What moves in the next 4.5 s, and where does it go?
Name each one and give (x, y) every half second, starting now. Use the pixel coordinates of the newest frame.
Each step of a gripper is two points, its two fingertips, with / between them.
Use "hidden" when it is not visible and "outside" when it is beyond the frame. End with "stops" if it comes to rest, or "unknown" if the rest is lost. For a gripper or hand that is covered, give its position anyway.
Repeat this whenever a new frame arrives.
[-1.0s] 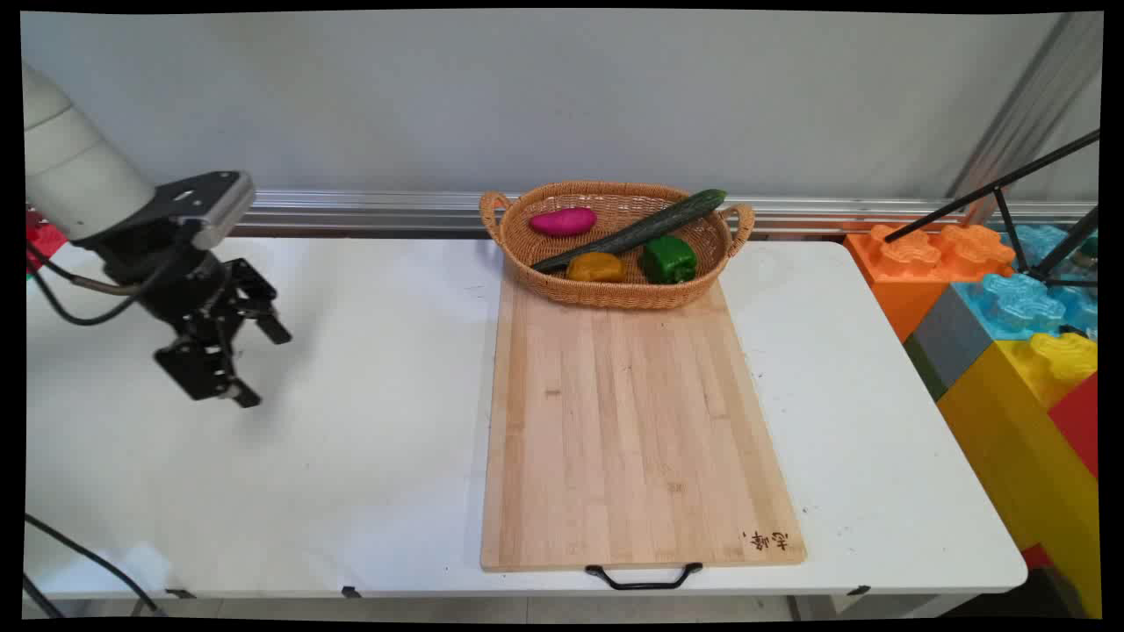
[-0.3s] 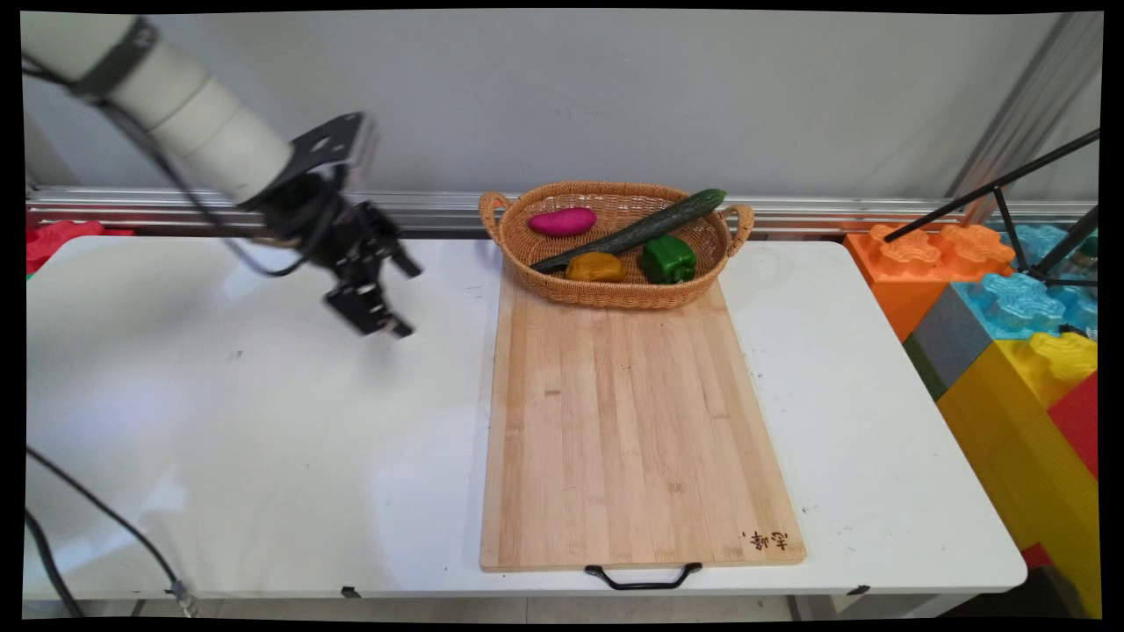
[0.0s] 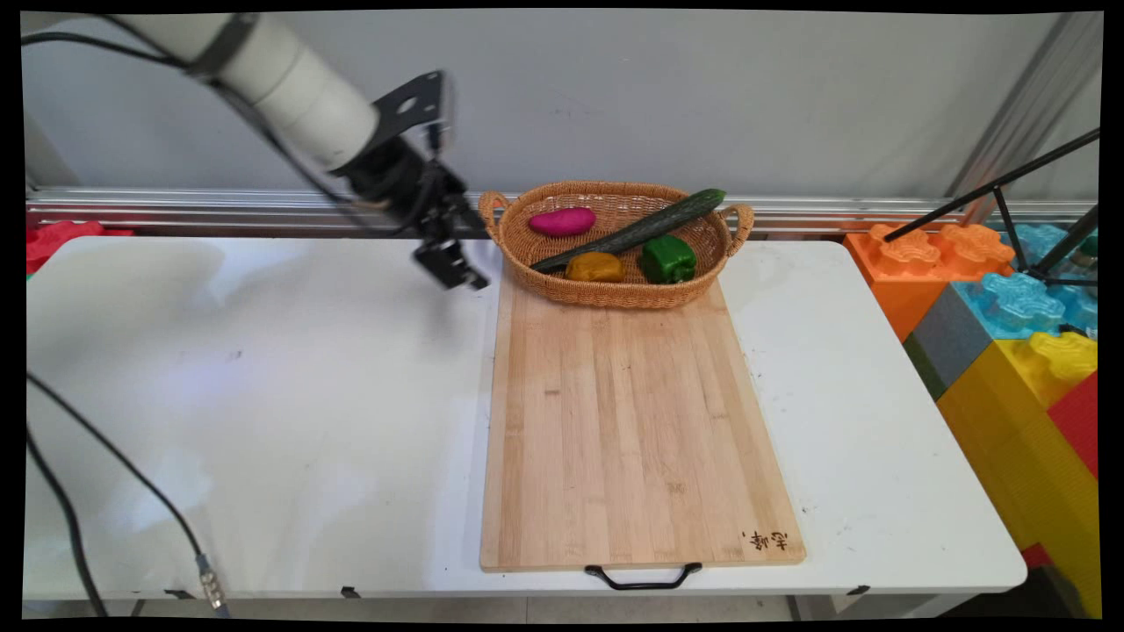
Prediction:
green cucumber: (639, 230) (639, 230) (639, 230) (639, 230) (639, 230) (638, 230) (639, 225) (654, 210) (660, 237) (654, 304)
black robot gripper: (483, 284)/(485, 233) (570, 236)/(568, 186) (613, 219)/(599, 183) (616, 235)/(602, 200) (618, 249)/(604, 218) (613, 249)/(606, 233) (616, 244)/(609, 228) (628, 232)/(621, 213) (632, 260)/(627, 237) (627, 327)/(623, 304)

